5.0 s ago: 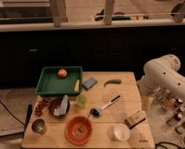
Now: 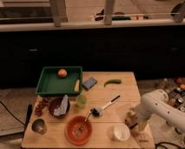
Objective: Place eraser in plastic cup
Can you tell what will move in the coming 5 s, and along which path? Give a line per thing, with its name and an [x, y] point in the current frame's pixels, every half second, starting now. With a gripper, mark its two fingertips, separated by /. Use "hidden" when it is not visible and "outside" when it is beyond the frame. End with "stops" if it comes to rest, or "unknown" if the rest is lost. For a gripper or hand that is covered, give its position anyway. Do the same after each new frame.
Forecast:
rectangular board eraser: [135, 119] [134, 119] [133, 120] [132, 120] [131, 120] [130, 120] [129, 120] [128, 120] [127, 120] [126, 120] [125, 120]
white cup: [121, 132] [120, 133] [120, 133] [119, 134] [119, 134] [119, 135] [118, 135] [118, 136] [117, 136] stops
robot's right gripper: [140, 130]/[131, 111] [141, 131]/[131, 112] [140, 130]/[132, 114] [140, 127]/[136, 119] [138, 121]/[138, 119] [136, 120]/[135, 119] [133, 120]/[132, 119] [130, 120]/[129, 118] [129, 119]/[128, 118] [127, 119]/[126, 118] [126, 118]/[125, 117]

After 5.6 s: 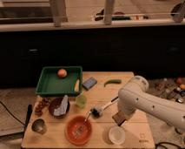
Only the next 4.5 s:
rectangular board eraser: [122, 117] [121, 115] [120, 114] [119, 113] [117, 112] [116, 111] [115, 110] [114, 109] [113, 108] [112, 107]
white cup: [116, 135] [117, 134] [117, 134] [117, 133] [117, 133] [117, 132] [117, 132] [117, 131] stops
robot's right gripper: [123, 115]/[122, 114] [122, 112]/[120, 110] [118, 107]/[117, 106] [120, 109]/[114, 104] [120, 109]/[112, 102] [118, 107]/[114, 104] [116, 106]/[115, 105] [115, 106]/[114, 105] [114, 106]/[113, 105] [113, 106]/[111, 105]

